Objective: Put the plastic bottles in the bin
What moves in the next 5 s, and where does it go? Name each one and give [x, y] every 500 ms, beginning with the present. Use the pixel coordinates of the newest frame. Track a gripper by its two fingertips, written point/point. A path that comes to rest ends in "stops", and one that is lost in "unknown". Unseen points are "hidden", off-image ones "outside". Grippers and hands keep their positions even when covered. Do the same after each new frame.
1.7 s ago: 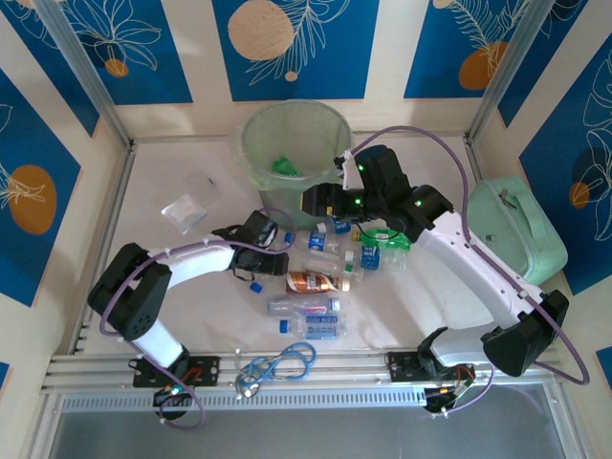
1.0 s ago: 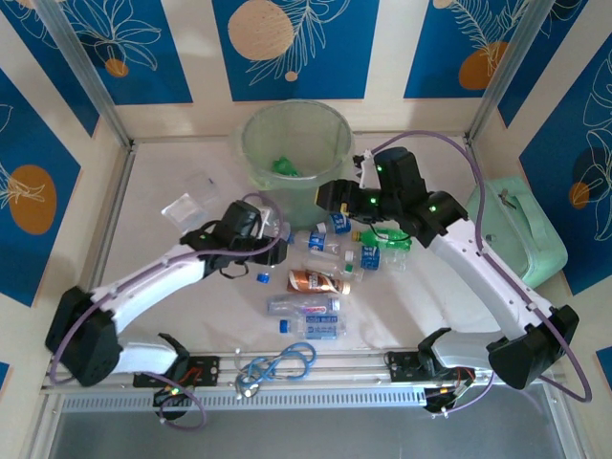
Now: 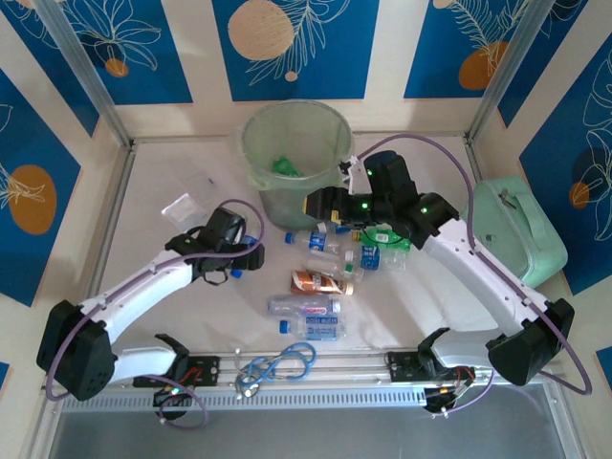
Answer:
clear Pepsi bottle with blue cap: [248, 249] [248, 248] [249, 247] [251, 241] [255, 223] [260, 200] [279, 192] [298, 185] [303, 181] [305, 177] [299, 149]
robot's left gripper: [227, 253]/[257, 255] [221, 273]/[243, 273] [228, 277]/[243, 276] [236, 273]/[246, 273] [232, 253]/[241, 254] [247, 233]/[255, 236] [257, 237]/[264, 240] [255, 223]/[276, 230] [274, 209]/[279, 211] [280, 203]/[281, 204] [274, 191]/[277, 192]
robot's right gripper: [305, 208]/[325, 213] [306, 211]/[326, 217] [306, 212]/[326, 217] [306, 212]/[325, 217] [297, 213]/[318, 218] [271, 192]/[297, 197] [270, 188]/[287, 193] [292, 171]/[304, 178] [306, 161]/[312, 172] [306, 157]/[310, 168] [332, 147]/[347, 169]

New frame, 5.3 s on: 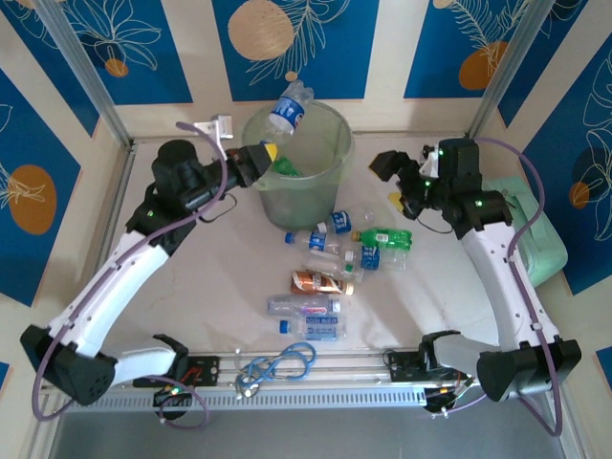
clear Pepsi bottle with blue cap: [288, 114] [289, 115] [306, 156] [313, 173] stops
blue-label bottle with white cap: [377, 258] [377, 258] [377, 258] [377, 258] [377, 258] [377, 258] [377, 258] [377, 258] [384, 260] [390, 259] [389, 229]
green bottle with yellow cap: [383, 238] [383, 238] [383, 238] [383, 238] [383, 238] [383, 238] [383, 238] [383, 237] [393, 235] stops
robot's left gripper: [267, 149]/[272, 148] [273, 143]/[280, 140] [262, 140]/[280, 132] [255, 163]/[269, 159] [254, 201]/[267, 198] [253, 226]/[265, 221] [253, 229]/[264, 224] [253, 230]/[264, 225] [255, 231]/[265, 226] [255, 231]/[266, 225] [267, 226]/[278, 220]
robot's right gripper: [372, 168]/[390, 194] [379, 185]/[399, 212] [384, 185]/[403, 212] [388, 218]/[408, 244] [378, 247]/[396, 273] [354, 259]/[376, 281] [369, 255]/[386, 281] [370, 247]/[387, 275] [379, 250]/[392, 275] [384, 252]/[396, 272] [386, 220]/[400, 238]

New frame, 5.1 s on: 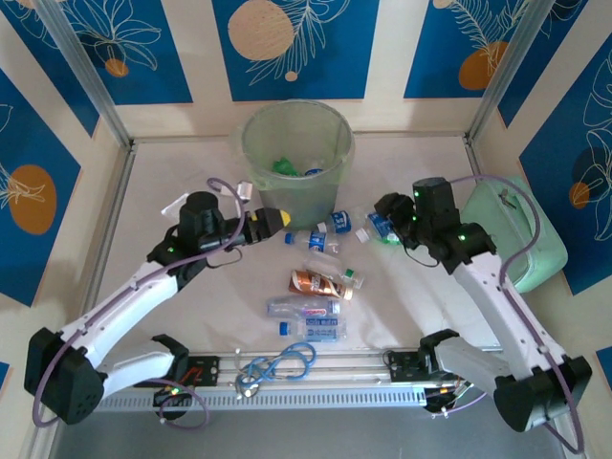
blue-label bottle with white cap: [388, 222] [360, 186] [348, 180] [313, 130] [285, 93] [286, 110] [288, 155] [287, 170] stops
robot's left gripper: [278, 222]/[288, 218] [322, 209]/[326, 208] [328, 205]/[328, 205] [320, 202]/[322, 202] [272, 122]/[279, 121] [274, 137]/[282, 138] [261, 133]/[283, 135] [242, 120]/[263, 120] [249, 188]/[264, 187] [252, 200]/[266, 198] [253, 204]/[267, 201]
robot's right gripper: [382, 208]/[396, 224] [348, 173]/[360, 186] [336, 170]/[347, 182] [340, 165]/[361, 186] [375, 178]/[397, 205] [383, 180]/[403, 207] [386, 180]/[406, 208] [385, 184]/[405, 212] [396, 210]/[412, 240] [399, 217]/[413, 244] [397, 218]/[410, 243]

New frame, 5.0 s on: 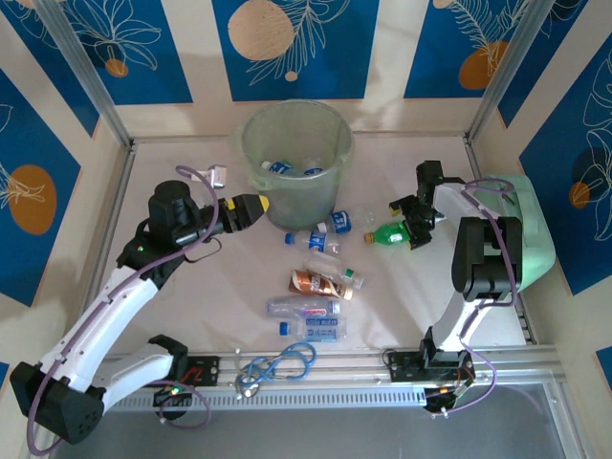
green bottle with yellow cap: [395, 232] [396, 236] [398, 242] [420, 261] [421, 255] [390, 211] [355, 176] [331, 167] [323, 160] [301, 115] [289, 105]
robot's left gripper: [253, 204]/[267, 201] [253, 204]/[267, 201] [253, 204]/[267, 202] [254, 205]/[267, 202] [254, 205]/[267, 202] [257, 203]/[269, 200] [290, 198]/[298, 198] [315, 198]/[317, 199] [310, 196]/[312, 197] [283, 138]/[291, 139] [271, 135]/[279, 136]
robot's right gripper: [397, 218]/[410, 243] [395, 226]/[408, 246] [398, 232]/[412, 248] [423, 250]/[437, 268] [442, 265]/[455, 285] [413, 215]/[426, 233] [349, 160]/[360, 173] [327, 156]/[337, 167] [328, 152]/[345, 170] [383, 159]/[401, 185] [389, 170]/[405, 199]

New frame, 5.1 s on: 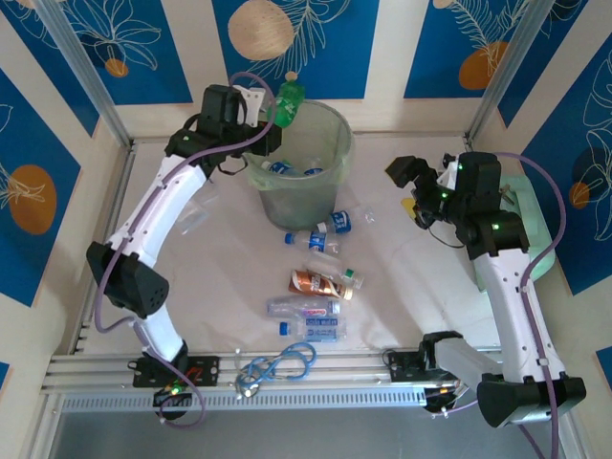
green bottle with yellow cap: [287, 105] [300, 158] stops
blue-label bottle with white cap: [346, 221] [346, 221] [346, 221] [346, 221] [346, 221] [352, 219] [363, 217] [371, 209] [357, 193] [316, 177] [300, 143]
robot's left gripper: [272, 134]/[280, 135] [266, 139]/[287, 142] [251, 135]/[271, 136] [253, 199]/[267, 198] [257, 198]/[270, 195] [257, 200]/[270, 197] [257, 201]/[270, 198] [257, 201]/[271, 197] [279, 202]/[291, 202] [286, 190]/[296, 193] [243, 177]/[265, 183]
robot's right gripper: [389, 171]/[405, 200] [387, 174]/[404, 203] [376, 187]/[393, 214] [359, 197]/[376, 221] [355, 206]/[371, 229] [357, 209]/[369, 226] [368, 209]/[379, 224] [386, 194]/[398, 209] [368, 168]/[381, 178] [326, 156]/[338, 162] [310, 112]/[326, 124]

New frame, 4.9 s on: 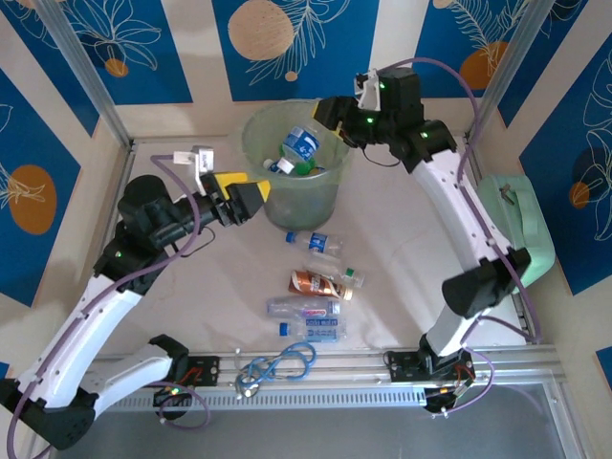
blue-label bottle with white cap: [304, 142] [284, 150] [273, 155] stops
soda water bottle with blue cap: [314, 329] [314, 329] [314, 329] [314, 329] [314, 329] [314, 327] [312, 322] [306, 310] [298, 297] [289, 229] [307, 130]
brown coffee bottle: [319, 285] [319, 285] [319, 285] [319, 285] [319, 285] [320, 282] [320, 276] [321, 273] stops
clear bottle with purple and red label: [303, 307] [303, 307] [303, 307] [303, 307] [303, 307] [304, 302] [307, 293] [308, 289] stops
robot's left gripper: [248, 176]/[268, 183] [240, 191]/[265, 191] [235, 203]/[261, 198] [236, 216]/[260, 208] [227, 229]/[250, 216] [225, 230]/[248, 216] [225, 231]/[247, 216] [225, 231]/[247, 217] [228, 232]/[249, 218] [218, 225]/[240, 210] [220, 236]/[239, 221]
robot's right gripper: [314, 115]/[327, 125] [303, 114]/[324, 131] [331, 191]/[359, 199] [313, 294]/[342, 286] [311, 335]/[340, 313] [315, 340]/[342, 315] [320, 335]/[339, 316] [316, 327]/[331, 313] [305, 313]/[320, 300] [286, 251]/[304, 241] [301, 139]/[322, 140]

